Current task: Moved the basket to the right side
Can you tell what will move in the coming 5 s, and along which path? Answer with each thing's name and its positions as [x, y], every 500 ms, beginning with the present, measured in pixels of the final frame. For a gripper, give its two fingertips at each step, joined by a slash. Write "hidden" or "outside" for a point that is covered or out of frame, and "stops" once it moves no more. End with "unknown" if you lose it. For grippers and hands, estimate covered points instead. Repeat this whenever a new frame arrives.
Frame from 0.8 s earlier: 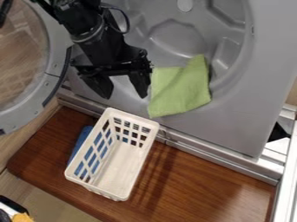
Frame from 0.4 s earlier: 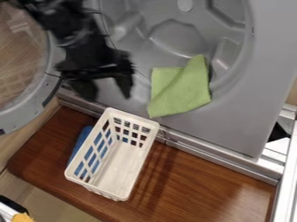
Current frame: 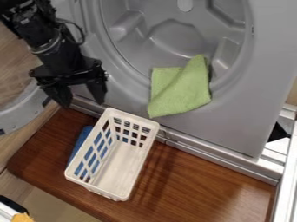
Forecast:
white plastic basket: [112, 154] [112, 154] [112, 154] [114, 152] [116, 151] [118, 149] [139, 149] [168, 154] [197, 180] [209, 192] [209, 194]
green cloth: [180, 89] [180, 89] [180, 89] [180, 89] [180, 89] [180, 89] [186, 88] [191, 87] [181, 106] [171, 130] [167, 146]
black robot gripper: [66, 106]/[101, 103] [63, 124]/[97, 124] [59, 142]/[93, 145] [67, 141]/[93, 145] [74, 141]/[92, 144] [82, 141]/[92, 144] [100, 140]/[109, 143] [125, 145]/[133, 147] [155, 170]/[163, 173] [169, 183]/[177, 186] [171, 186]/[182, 188]

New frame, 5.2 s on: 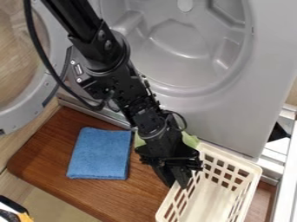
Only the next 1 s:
black robot gripper: [170, 186]/[185, 188] [158, 170]/[183, 173] [146, 154]/[181, 158]

